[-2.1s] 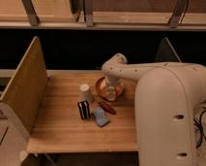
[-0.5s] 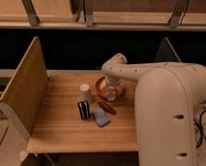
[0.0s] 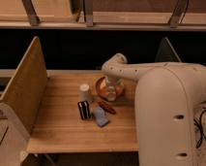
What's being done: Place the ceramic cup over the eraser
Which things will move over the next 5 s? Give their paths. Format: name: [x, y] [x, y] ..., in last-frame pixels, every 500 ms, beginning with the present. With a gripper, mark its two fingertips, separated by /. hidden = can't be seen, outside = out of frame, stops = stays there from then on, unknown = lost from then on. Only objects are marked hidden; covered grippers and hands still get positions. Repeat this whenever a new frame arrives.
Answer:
white ceramic cup: [86, 93] [86, 93] [86, 93] [86, 93] [86, 93] [86, 93] [86, 93] [86, 94] [89, 89] [89, 86] [86, 84]
robot's right gripper: [102, 89]/[121, 86] [100, 81]/[120, 78] [89, 84]/[109, 79] [77, 89]/[96, 81] [77, 93]/[94, 84] [78, 95]/[95, 86] [77, 96]/[93, 87] [80, 94]/[88, 89] [87, 88]/[88, 87] [88, 73]/[89, 72] [84, 73]/[86, 73]

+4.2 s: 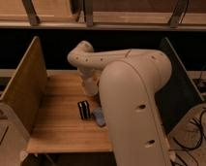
white ceramic cup: [90, 86] [87, 85] [85, 84] [82, 83] [81, 84] [79, 91] [79, 95] [80, 97] [80, 99] [80, 98] [79, 101]
robot's right gripper: [89, 82]/[90, 81] [86, 71]/[88, 70] [84, 73]/[85, 73] [81, 77]/[82, 76] [80, 77]/[82, 76] [77, 84]/[78, 84] [79, 89]/[80, 88] [80, 91]/[81, 91] [80, 92]/[81, 91] [79, 90]/[80, 90] [79, 94]/[80, 93]

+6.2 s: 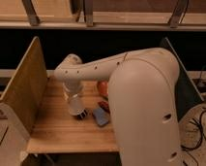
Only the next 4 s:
white ceramic cup: [76, 105] [81, 109] [83, 110] [83, 110] [81, 114] [80, 117] stops
robot's right gripper: [74, 98]/[76, 97] [79, 102]/[80, 102] [81, 102]/[83, 102] [81, 103]/[83, 102] [81, 105]/[82, 104] [77, 110]/[79, 109] [75, 113]/[81, 109] [75, 112]/[80, 109] [69, 116]/[85, 106]

